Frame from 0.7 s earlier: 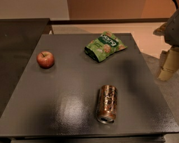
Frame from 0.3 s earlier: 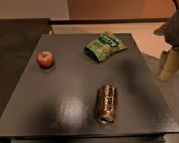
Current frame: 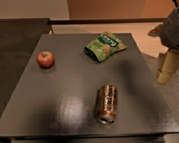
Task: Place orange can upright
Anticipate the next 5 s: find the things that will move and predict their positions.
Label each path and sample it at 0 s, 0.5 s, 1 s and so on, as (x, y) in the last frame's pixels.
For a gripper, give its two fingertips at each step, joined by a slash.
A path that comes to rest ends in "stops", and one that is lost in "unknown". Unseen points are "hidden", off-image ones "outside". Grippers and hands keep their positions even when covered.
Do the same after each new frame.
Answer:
orange soda can: (107, 104) (107, 104) (107, 104) (107, 104) (107, 104) (107, 104) (107, 104) (107, 104) (107, 104) (106, 103) (102, 101)
robot gripper: (148, 34)/(156, 85) (130, 40)/(151, 94) (115, 50)/(146, 103) (101, 63)/(142, 111) (87, 75)/(138, 119) (82, 89)/(138, 124) (78, 100)/(138, 126) (75, 103)/(134, 124) (77, 103)/(129, 122) (81, 102)/(122, 118) (88, 101)/(112, 113)

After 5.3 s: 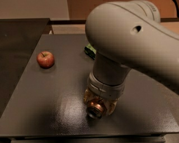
orange soda can: (100, 101) (93, 100) (88, 99) (84, 96) (81, 93) (80, 91) (81, 88) (83, 85) (84, 84) (86, 83) (88, 84)
robot gripper: (84, 100)/(109, 114) (79, 97)/(102, 115) (74, 92)/(95, 114) (72, 87)/(87, 109) (69, 82)/(78, 105) (72, 77)/(76, 100) (76, 72)/(77, 95) (79, 70)/(79, 91) (81, 68)/(81, 90) (83, 68)/(84, 90) (85, 69)/(86, 90)

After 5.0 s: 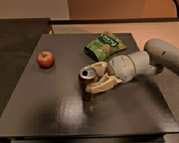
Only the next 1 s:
orange soda can: (88, 84) (90, 85) (92, 88)
robot gripper: (85, 69)/(86, 90) (85, 69)/(90, 93) (80, 66)/(95, 101)

